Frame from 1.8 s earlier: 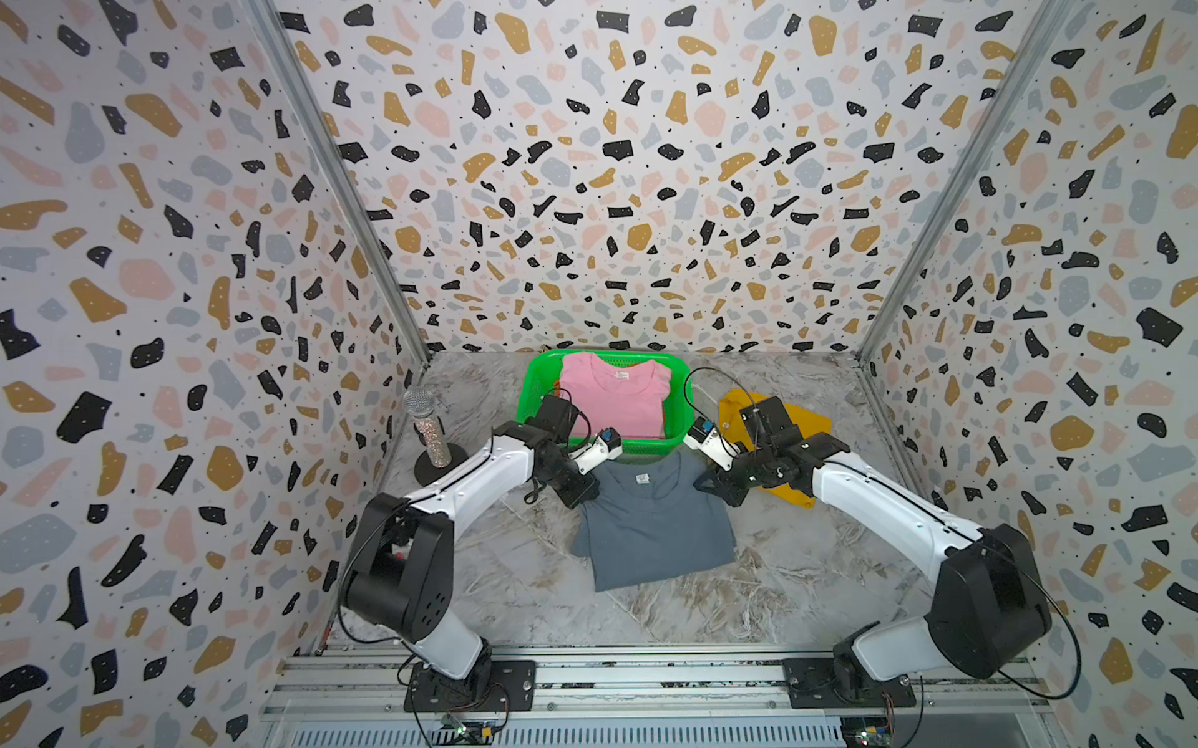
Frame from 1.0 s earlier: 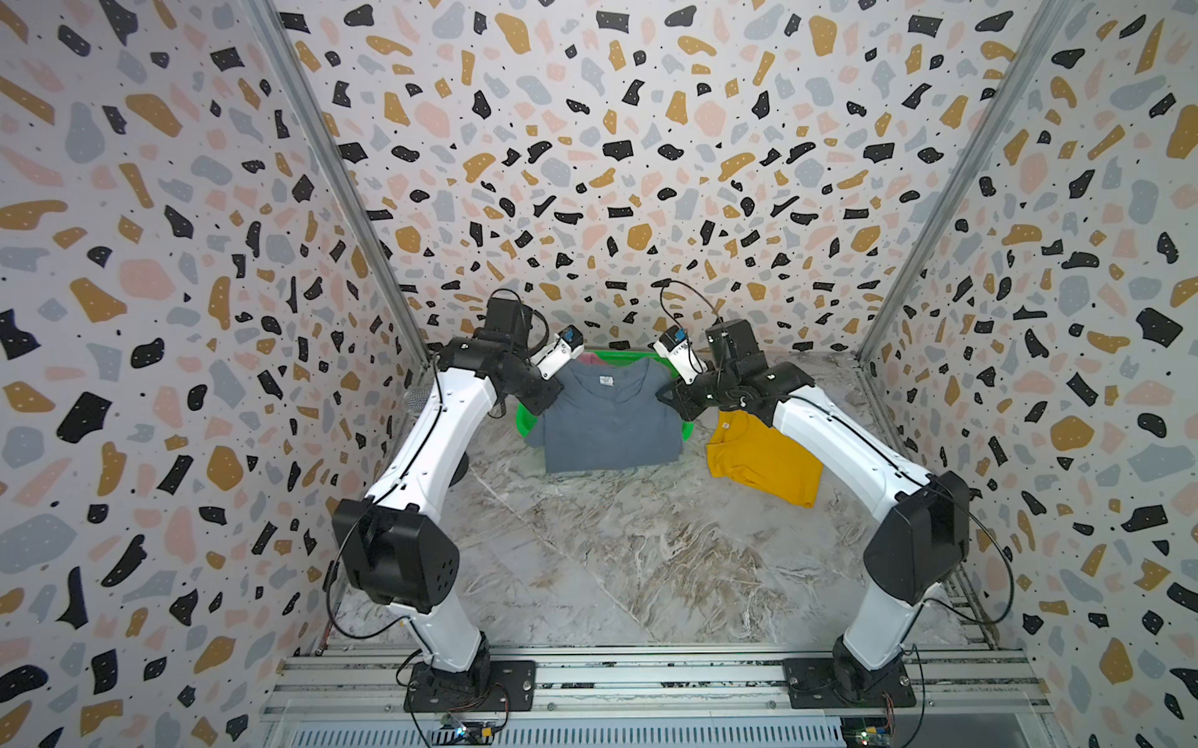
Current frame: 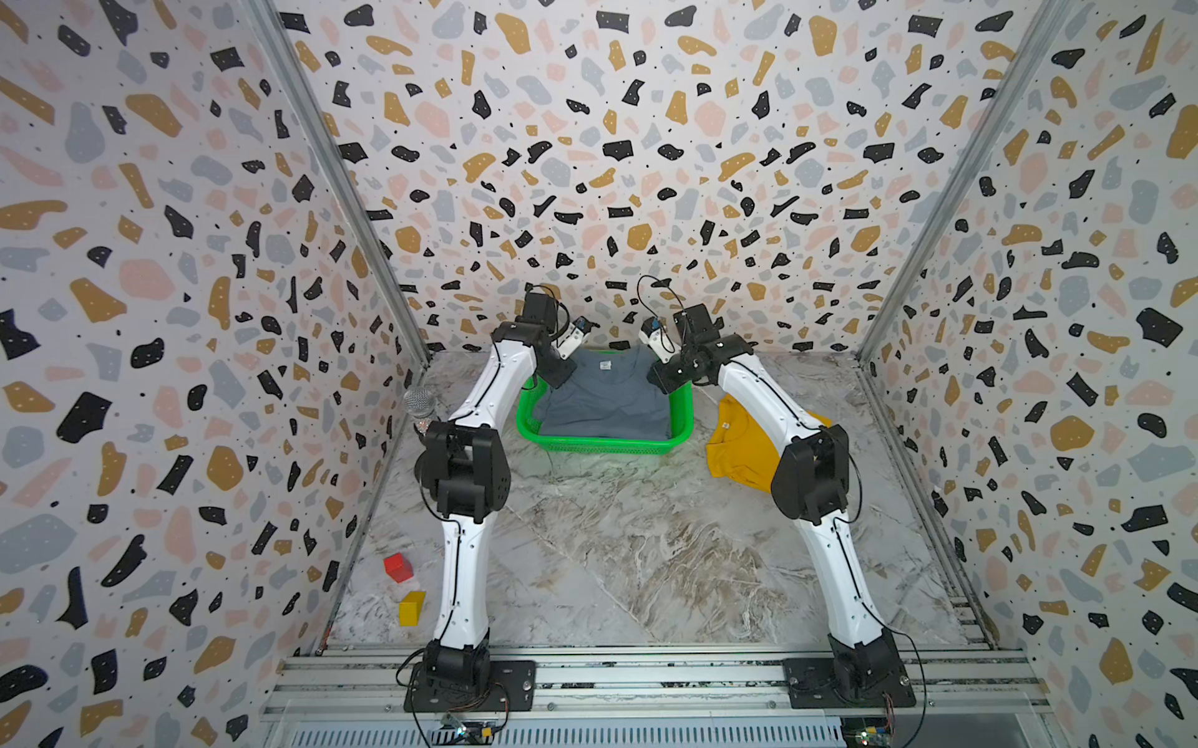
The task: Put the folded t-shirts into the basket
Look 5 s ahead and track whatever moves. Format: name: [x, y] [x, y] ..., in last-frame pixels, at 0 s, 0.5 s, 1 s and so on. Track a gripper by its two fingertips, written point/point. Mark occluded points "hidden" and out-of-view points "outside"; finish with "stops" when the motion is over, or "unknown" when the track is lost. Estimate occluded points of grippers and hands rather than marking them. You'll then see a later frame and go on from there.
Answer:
yellow folded t-shirt: [767, 447] [767, 447] [767, 447] [767, 447] [767, 447] [767, 447] [767, 447] [769, 455] [745, 503] [703, 533] [676, 536]
left gripper: [565, 378]/[571, 372] [563, 381]/[569, 375] [561, 385]/[568, 378] [560, 394]/[574, 378] [575, 404]/[592, 387] [579, 401]/[596, 385] [573, 420]/[590, 402] [563, 468]/[581, 448] [554, 475]/[573, 453] [533, 469]/[552, 446] [529, 480]/[549, 457]
right gripper: [653, 381]/[648, 376] [660, 383]/[654, 376] [671, 386]/[664, 376] [705, 398]/[689, 379] [744, 444]/[727, 424] [766, 481]/[748, 461] [790, 486]/[772, 467] [801, 500]/[785, 486] [778, 566]/[763, 557] [711, 597]/[696, 589] [693, 571]/[672, 568]

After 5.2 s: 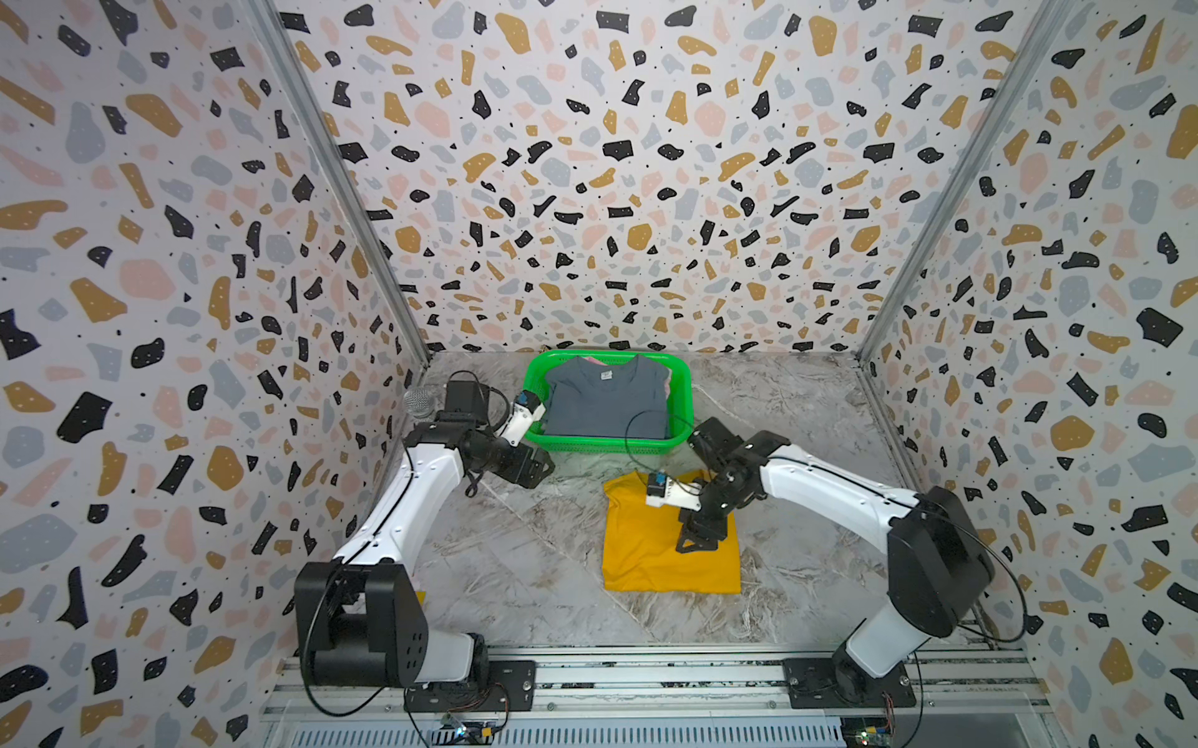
yellow folded t-shirt: [670, 533] [670, 533] [671, 537] [673, 544] [672, 544] [672, 544] [671, 546] [657, 517] [639, 477] [621, 437] [613, 406]
left gripper: [533, 488]/[554, 466] [592, 533]/[617, 516] [605, 572]/[636, 562] [599, 573]/[631, 565] [606, 543]/[631, 530] [614, 525]/[632, 512] [620, 519]/[630, 512] [606, 492]/[613, 486] [584, 457]/[592, 450] [563, 421]/[570, 414] [565, 384]/[573, 378]
right gripper: [702, 550]/[678, 550] [731, 516]/[712, 501] [731, 504]/[714, 489] [732, 503]/[714, 491] [728, 507]/[711, 497] [722, 510]/[708, 502] [713, 512]/[706, 506] [702, 485]/[696, 480] [688, 449]/[683, 443] [675, 412]/[669, 406] [662, 382]/[656, 376]

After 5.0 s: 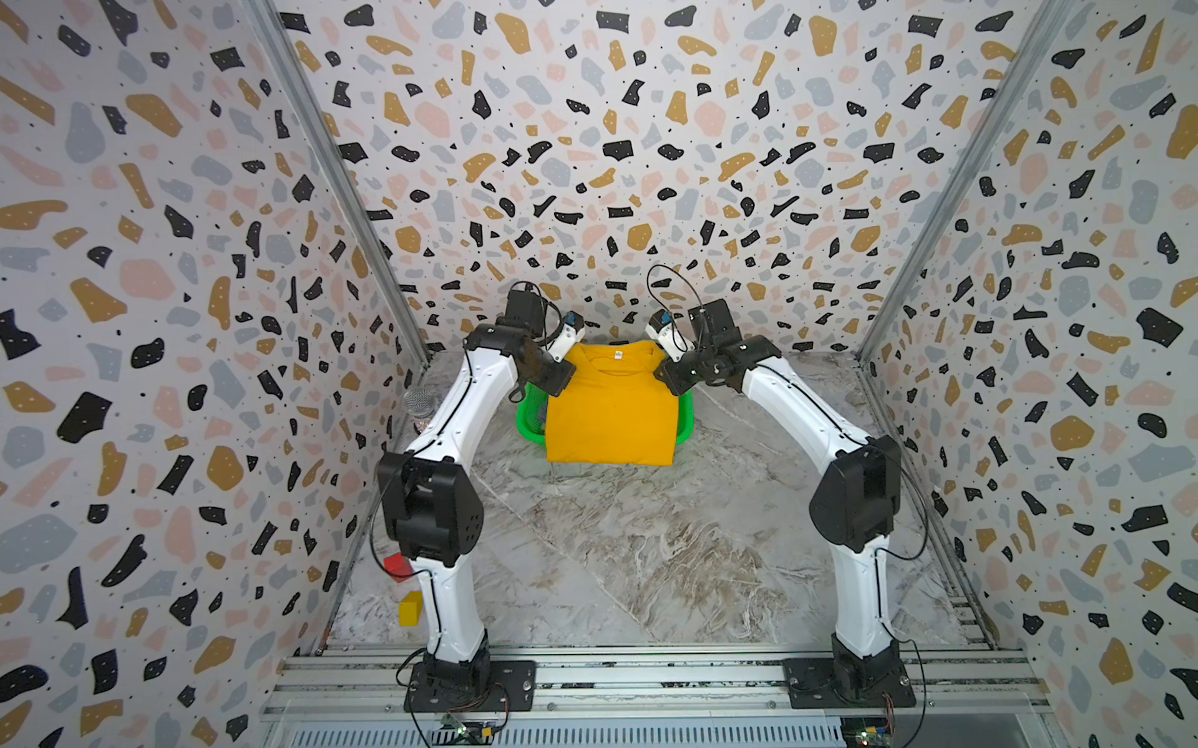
left gripper: [565, 381]/[573, 376] [569, 380]/[575, 374] [571, 381]/[577, 376] [567, 389]/[576, 379] [561, 397]/[579, 379] [576, 407]/[595, 388] [585, 417]/[604, 397] [563, 432]/[583, 407] [534, 490]/[551, 460] [528, 507]/[537, 472] [536, 510]/[544, 475]
right gripper: [661, 380]/[655, 374] [651, 380]/[646, 374] [651, 381]/[646, 376] [664, 384]/[654, 375] [705, 389]/[687, 369] [742, 426]/[721, 404] [770, 472]/[748, 448] [794, 473]/[773, 444] [807, 488]/[793, 456] [799, 499]/[792, 466] [783, 506]/[777, 474]

